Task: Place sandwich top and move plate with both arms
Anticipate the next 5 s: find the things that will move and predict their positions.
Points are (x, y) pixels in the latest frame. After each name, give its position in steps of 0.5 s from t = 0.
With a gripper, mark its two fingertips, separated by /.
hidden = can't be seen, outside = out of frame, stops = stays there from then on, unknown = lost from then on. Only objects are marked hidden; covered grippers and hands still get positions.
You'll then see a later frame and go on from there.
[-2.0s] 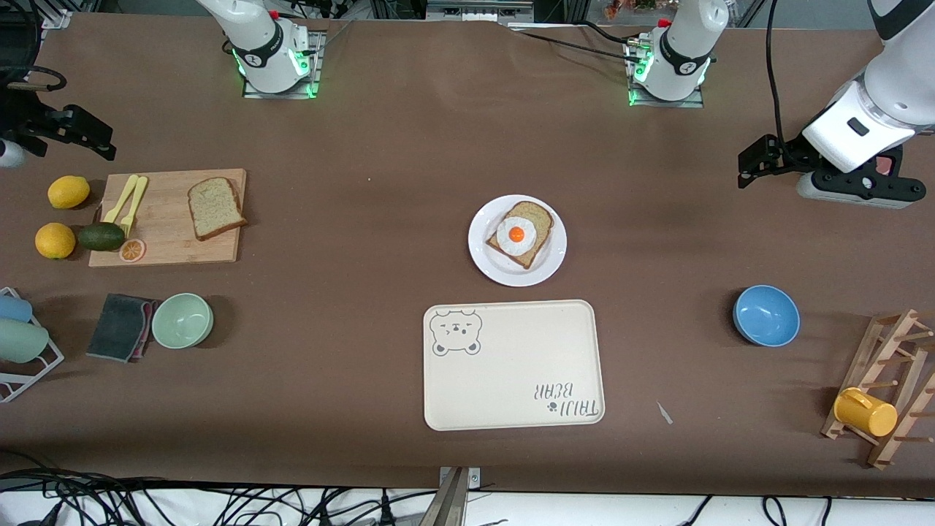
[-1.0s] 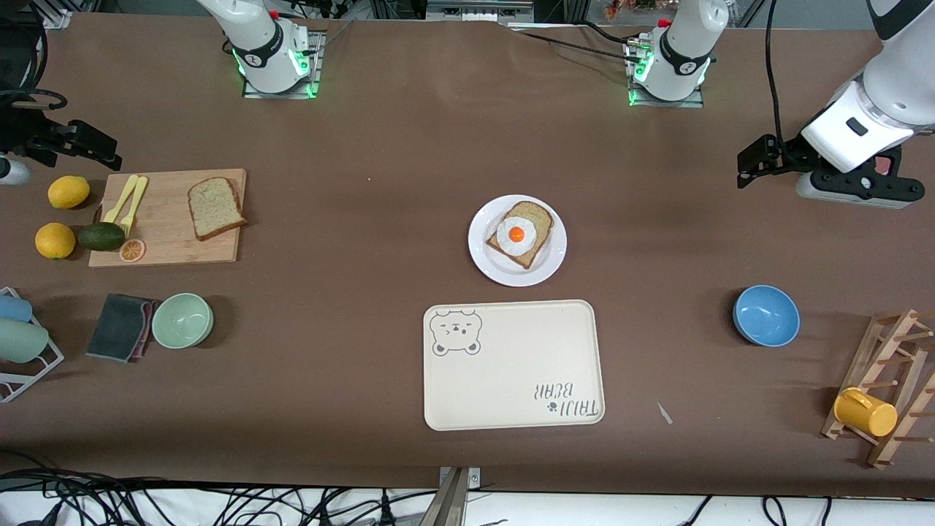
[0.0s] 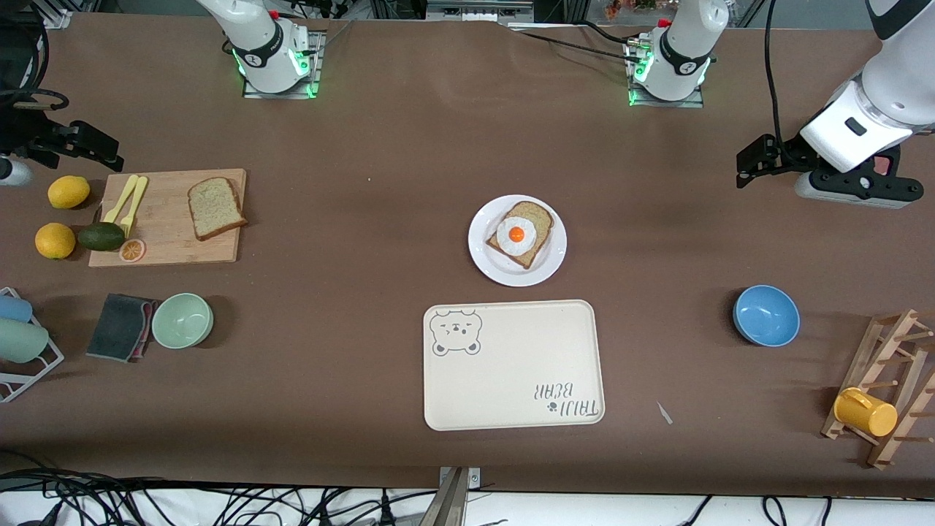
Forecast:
robot's right gripper: (60, 163)/(119, 166) (68, 170)/(126, 172) (103, 192)/(159, 191) (168, 222)/(216, 224) (201, 211)/(242, 214) (214, 213)/(252, 215) (219, 214)/(254, 216) (218, 214)/(247, 216) (221, 214)/(247, 215) (228, 214)/(237, 215) (230, 213)/(238, 214)

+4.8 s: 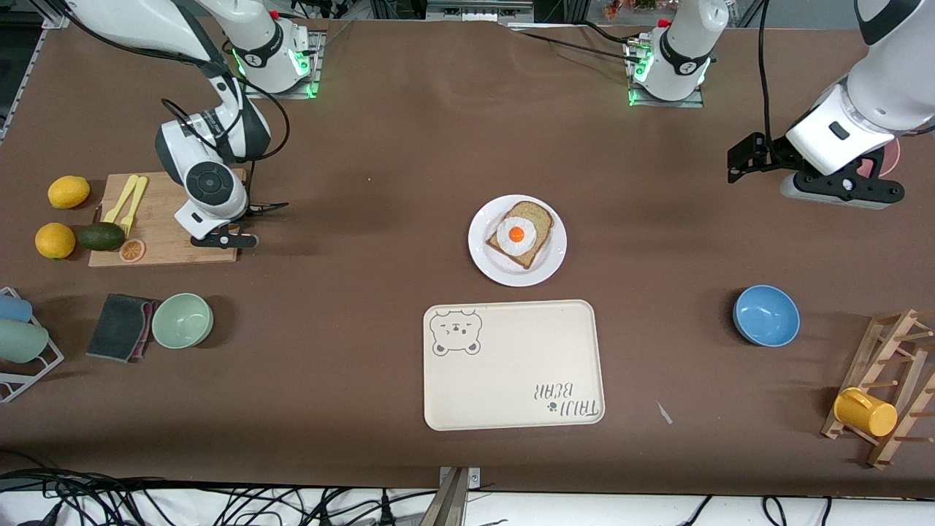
plain bread slice: (216, 207) hidden hidden hidden (419, 210) (470, 214) (514, 220) (520, 227) (524, 235) stops
robot's left gripper: (731, 177)/(787, 185) (732, 176)/(788, 184) (731, 176)/(787, 184) (743, 179)/(799, 185) (747, 180)/(802, 185) (747, 180)/(802, 185) (759, 182)/(815, 186) (759, 185)/(815, 189) (759, 185)/(815, 189) (758, 185)/(814, 189) (743, 190)/(798, 195)
robot's right gripper: (228, 214)/(237, 215) (238, 210)/(242, 210) (255, 205)/(258, 205) (341, 192)/(345, 191) (431, 195)/(434, 194) (507, 189)/(509, 187) (532, 201)/(534, 199) (538, 213)/(539, 210) (535, 219)/(543, 206) (492, 227)/(518, 204) (406, 245)/(450, 228)

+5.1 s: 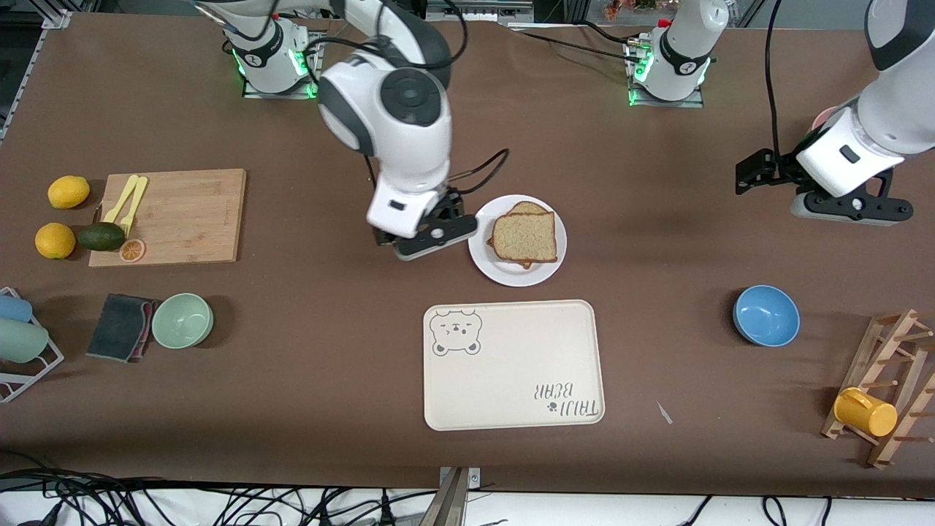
robot's left gripper: (739, 189)/(795, 195) (671, 182)/(718, 193) (614, 212)/(650, 220) (585, 228)/(615, 232) (581, 225)/(600, 237) (586, 230)/(594, 237) (576, 237)/(584, 243) (560, 237)/(568, 243) (558, 236)/(564, 241) stops
robot's right gripper: (397, 245)/(443, 229) (314, 232)/(366, 225) (227, 220)/(278, 224) (124, 191)/(179, 196) (104, 190)/(158, 197) (102, 188)/(156, 195) (92, 182)/(146, 186) (87, 179)/(142, 180) (76, 177)/(131, 180) stops

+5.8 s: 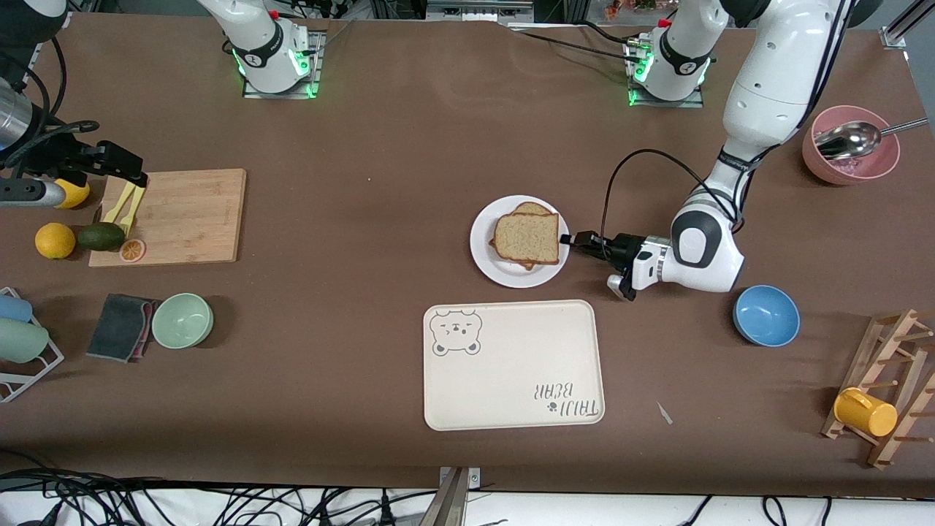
plain bread slice: (527, 238) (528, 264) (529, 290) (530, 327) (531, 367) (526, 367) stops
white round plate: (520, 241) (519, 268) (519, 295) (521, 333) (523, 373) (517, 373) stops
toast with fried egg: (523, 235) (522, 260) (522, 285) (523, 322) (525, 361) (520, 361) stops
robot's left gripper: (561, 239)/(561, 239) (558, 243)/(559, 244) (567, 279)/(567, 279) (566, 331)/(566, 331) (563, 350)/(563, 350) (556, 348)/(556, 348) (552, 349)/(559, 348) (565, 345)/(579, 346) (599, 330)/(625, 338) (661, 306)/(698, 319) (698, 254)/(747, 269)
robot's right gripper: (87, 181)/(142, 182) (78, 182)/(134, 183) (70, 189)/(128, 191) (68, 191)/(127, 192) (70, 192)/(129, 193) (85, 192)/(144, 191) (91, 189)/(150, 190) stops

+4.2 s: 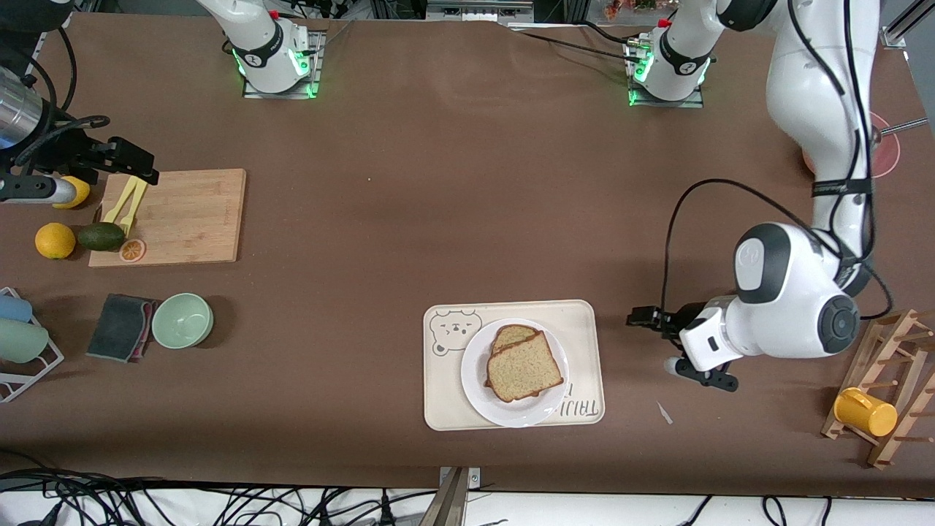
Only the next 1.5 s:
robot's left gripper: (629, 319)/(661, 331) (681, 281)/(722, 294) (716, 222)/(771, 237) (736, 180)/(792, 189)

